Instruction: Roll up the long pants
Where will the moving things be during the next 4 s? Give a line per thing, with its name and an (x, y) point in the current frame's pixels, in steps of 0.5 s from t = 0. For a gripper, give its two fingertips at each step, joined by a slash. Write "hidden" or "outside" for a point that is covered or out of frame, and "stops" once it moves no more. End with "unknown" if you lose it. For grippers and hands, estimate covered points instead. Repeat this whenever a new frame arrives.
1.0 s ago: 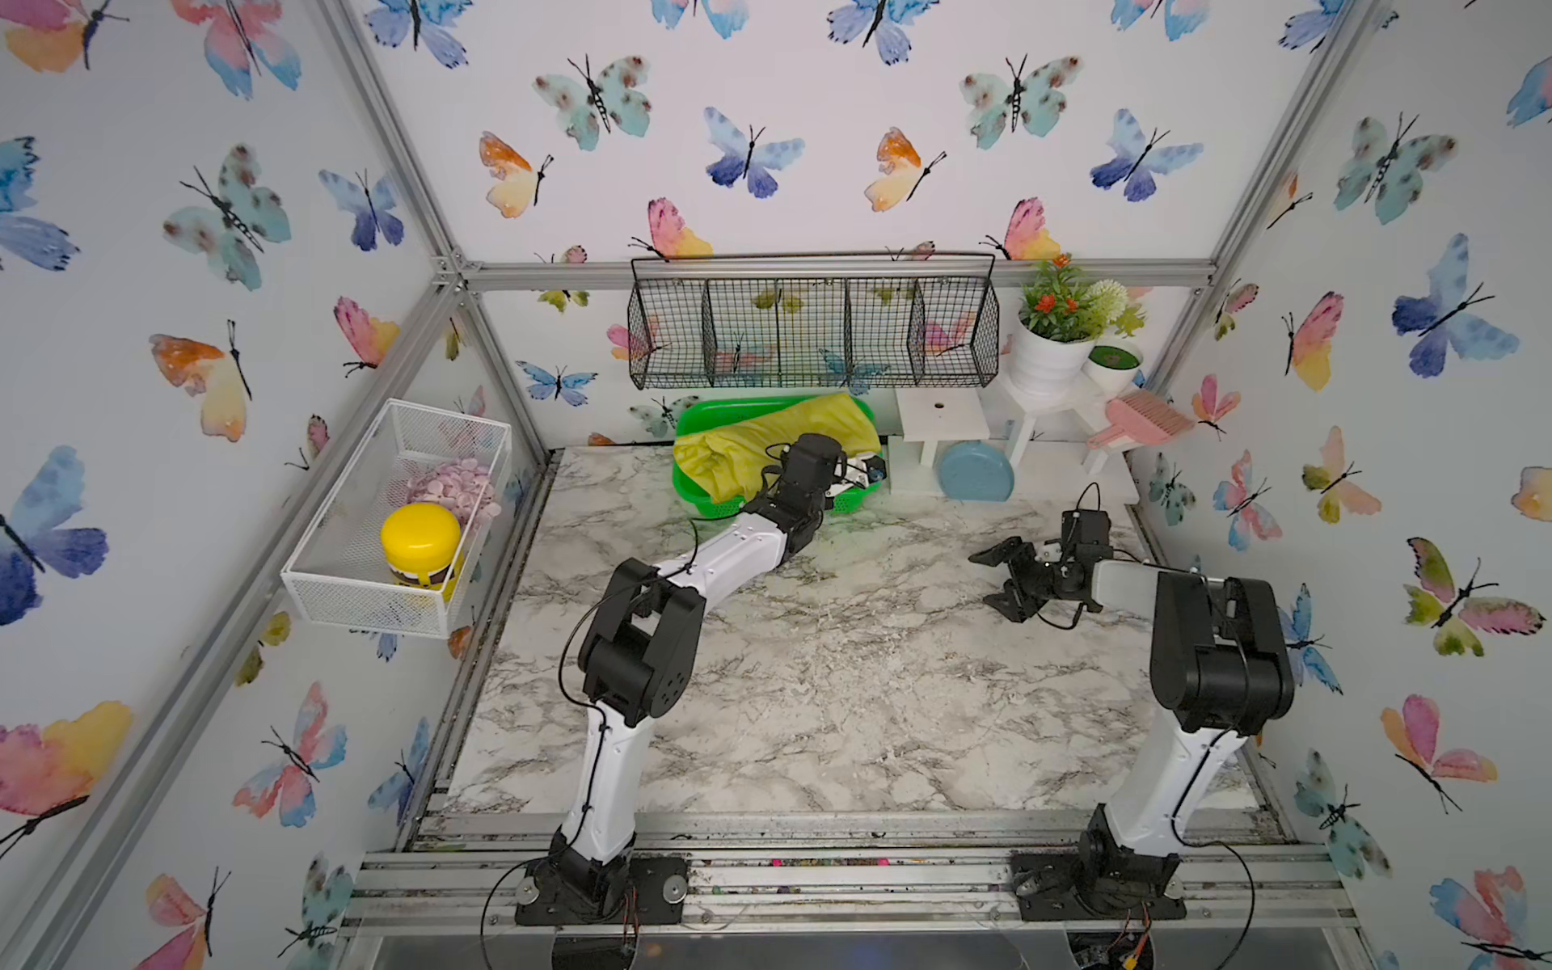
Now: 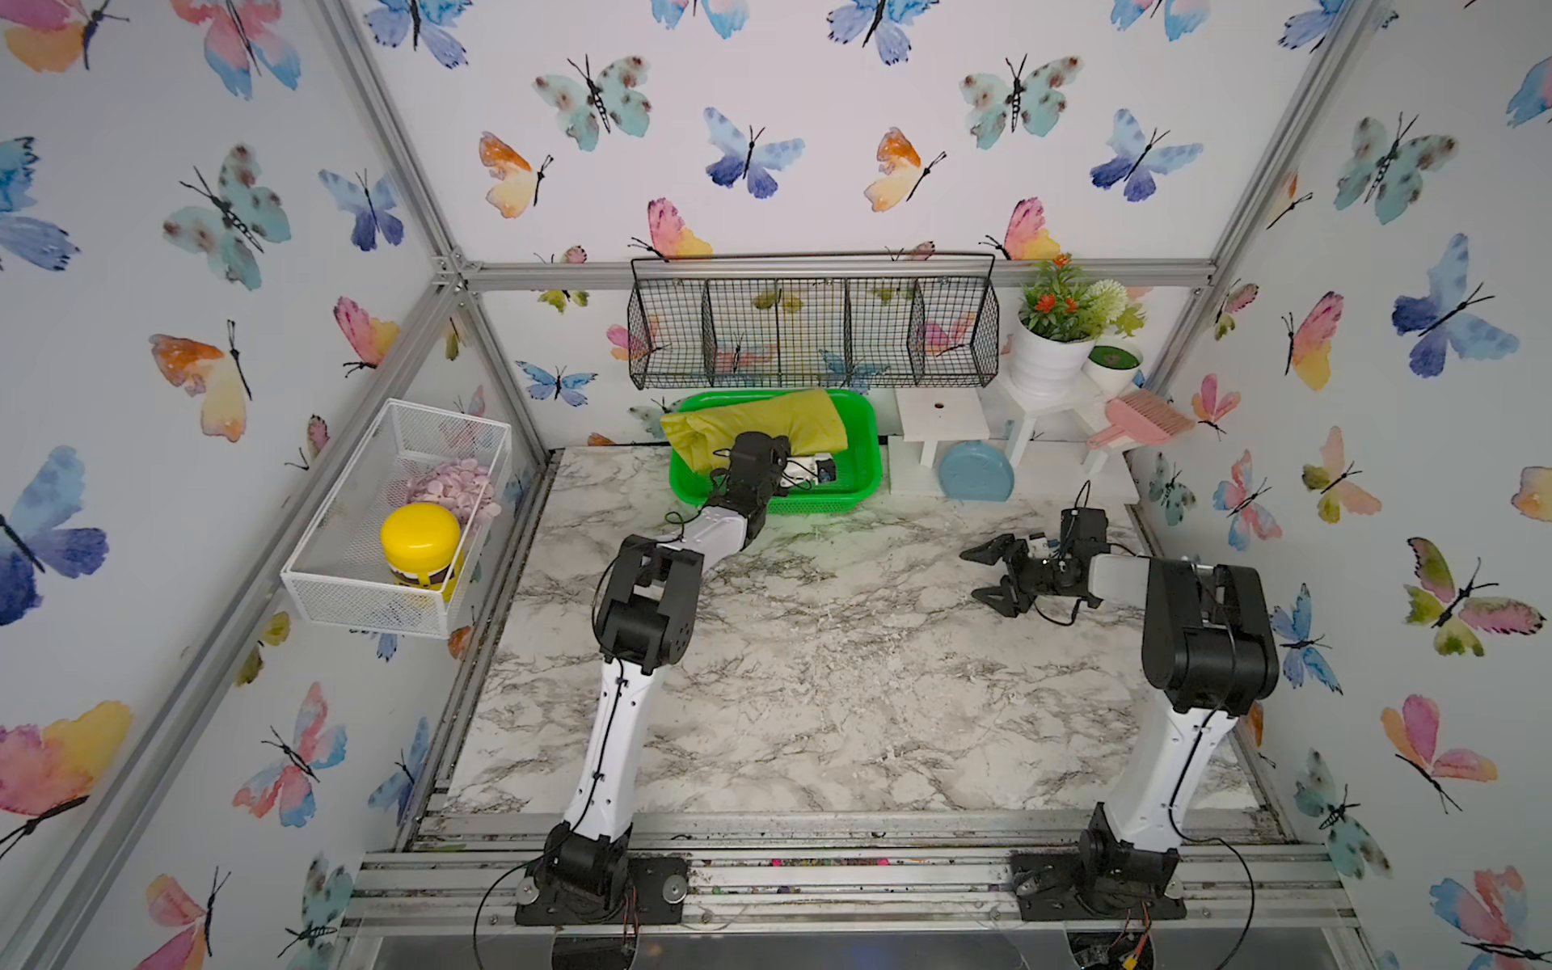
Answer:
yellow long pants: (754, 434) (764, 449) (776, 470) stops
robot's left gripper: (779, 436)/(780, 444) (794, 433)/(798, 465) (828, 448)/(832, 487) (700, 445)/(755, 471) (535, 604)/(594, 581) (563, 596)/(612, 580) (584, 621)/(634, 608) stops
robot's right gripper: (961, 557)/(973, 594) (961, 554)/(973, 591) (960, 550)/(972, 586) (979, 544)/(1003, 575) (1022, 586)/(1078, 605) (1051, 610)/(1115, 624) (1024, 591)/(1084, 596) (1005, 593)/(1062, 589) (1005, 593)/(1062, 588)

